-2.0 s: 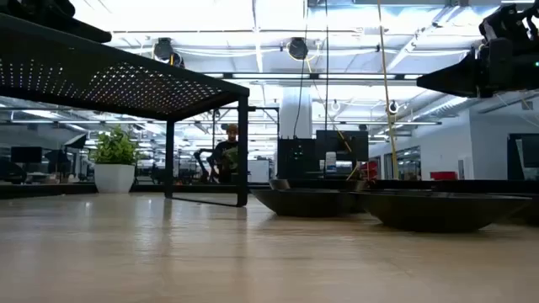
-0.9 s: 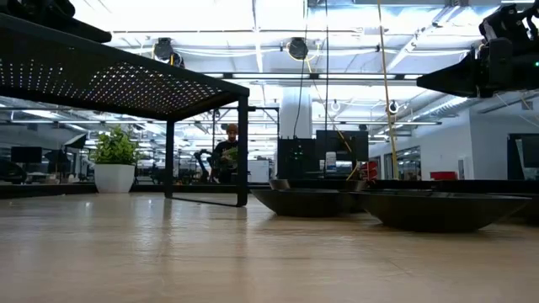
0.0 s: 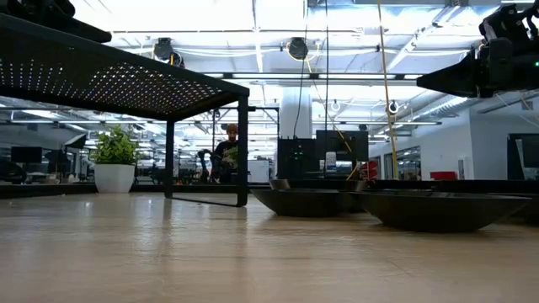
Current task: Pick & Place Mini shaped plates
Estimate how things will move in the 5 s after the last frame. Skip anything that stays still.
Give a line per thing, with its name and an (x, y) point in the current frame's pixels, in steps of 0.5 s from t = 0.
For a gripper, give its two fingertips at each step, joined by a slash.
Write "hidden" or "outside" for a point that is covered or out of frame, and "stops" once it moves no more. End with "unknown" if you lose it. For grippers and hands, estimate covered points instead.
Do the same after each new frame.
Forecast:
robot's right gripper: (418, 89)/(419, 90) (418, 89)/(419, 90) (418, 89)/(419, 90) (418, 89)/(419, 90) (418, 89)/(419, 91) (418, 81)/(419, 89) (418, 69)/(419, 78) (411, 59)/(421, 77) (472, 136)/(489, 143) (466, 156)/(478, 154) (461, 183)/(470, 181)

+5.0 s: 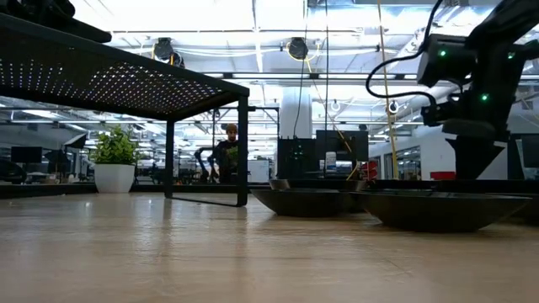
small black square dish: (445, 194) (445, 194) (434, 181) (424, 167) (360, 79) (325, 53) (319, 58) (312, 63) (293, 81) (287, 90) (286, 90)
robot's left gripper: (118, 57)/(103, 36) (118, 57)/(103, 36) (118, 57)/(103, 36) (118, 57)/(103, 36) (118, 57)/(103, 36) (123, 56)/(115, 40) (124, 40)/(121, 18) (138, 72)/(144, 53) (201, 42)/(212, 35) (263, 43)/(275, 57) (264, 66)/(275, 80)
robot's right gripper: (461, 183)/(470, 181) (466, 185)/(470, 184) (467, 184)/(467, 184) (439, 152)/(439, 152) (363, 72)/(363, 72) (338, 63)/(338, 63) (336, 68)/(336, 68) (334, 54)/(334, 54) (306, 76)/(306, 76) (303, 88)/(303, 88) (302, 85)/(302, 85)

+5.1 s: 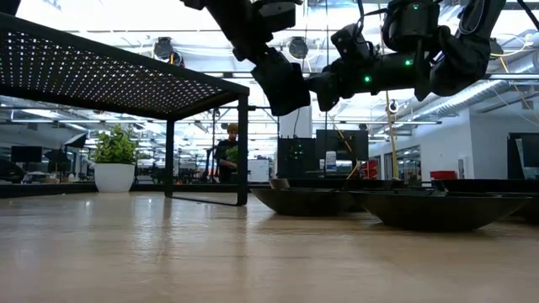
small black square dish: (286, 90) (276, 77) (266, 64) (221, 14) (105, 35) (38, 35) (22, 45) stops
robot's left gripper: (267, 70)/(277, 83) (273, 80)/(275, 83) (263, 62)/(263, 62) (210, 10)/(210, 10) (86, 50)/(86, 49) outside outside outside outside outside (143, 10)/(156, 1)
robot's right gripper: (302, 85)/(302, 85) (298, 85)/(298, 85) (295, 82)/(297, 81) (293, 79)/(306, 74) (293, 79)/(305, 75) (293, 79)/(305, 75) (293, 78)/(305, 75) (293, 79)/(305, 75) (291, 79)/(301, 79) (345, 143)/(352, 142) (370, 170)/(378, 168)

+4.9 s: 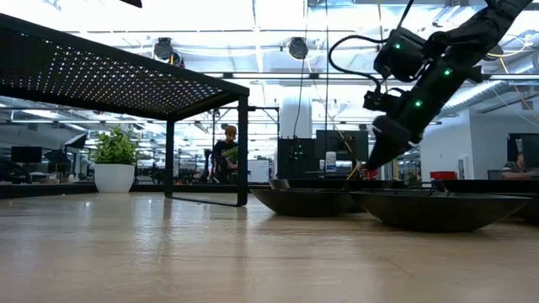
small black square dish: (367, 190) (367, 190) (367, 190) (359, 157) (340, 102) (323, 67) (322, 65) (322, 66) (320, 66) (319, 66) (295, 45)
robot's left gripper: (141, 9)/outside (145, 17)/(159, 8) (145, 18)/(159, 10) (145, 18)/(159, 10) (174, 6)/outside (244, 20)/(262, 13) (279, 35)/(296, 33) (299, 35)/(313, 39) (298, 43)/(312, 52) (302, 52)/(311, 57) (298, 43)/(298, 43)
robot's right gripper: (368, 169)/(376, 167) (375, 184)/(380, 182) (377, 186)/(379, 185) (371, 157)/(371, 157) (342, 88)/(342, 88) (337, 62)/(337, 62) (336, 59)/(336, 59) (335, 60)/(335, 60) (334, 60)/(334, 60) stops

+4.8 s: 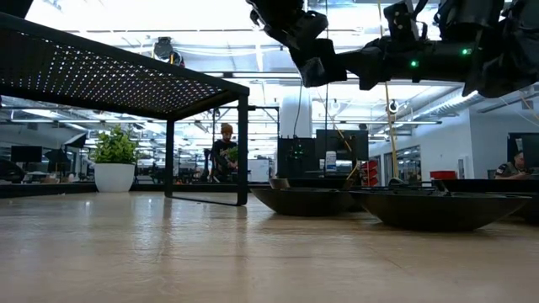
small black square dish: (318, 62) (262, 18) (187, 1) (119, 1) (81, 0) (59, 0) hidden hidden hidden (55, 0) (52, 17)
robot's left gripper: (306, 53)/(306, 54) outside (142, 21)/(143, 21) outside outside outside outside outside outside outside (23, 30)/(23, 30)

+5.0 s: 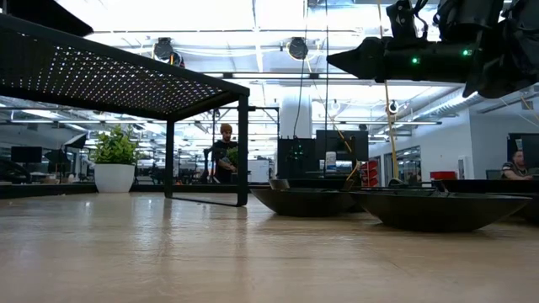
small black square dish: (19, 47) (19, 47) (19, 47) (15, 40) (18, 43) (21, 45) (25, 42) (30, 38) (34, 37) (34, 42) (34, 42)
small black square dish: (52, 17) (34, 13) (12, 6) hidden hidden (56, 0) (83, 57) (118, 129) (146, 187) stops
robot's left gripper: (23, 30)/(23, 30) outside outside outside outside outside (21, 42)/(21, 41) (18, 39)/(18, 39) (0, 53)/(0, 53) outside (7, 54)/(20, 34)

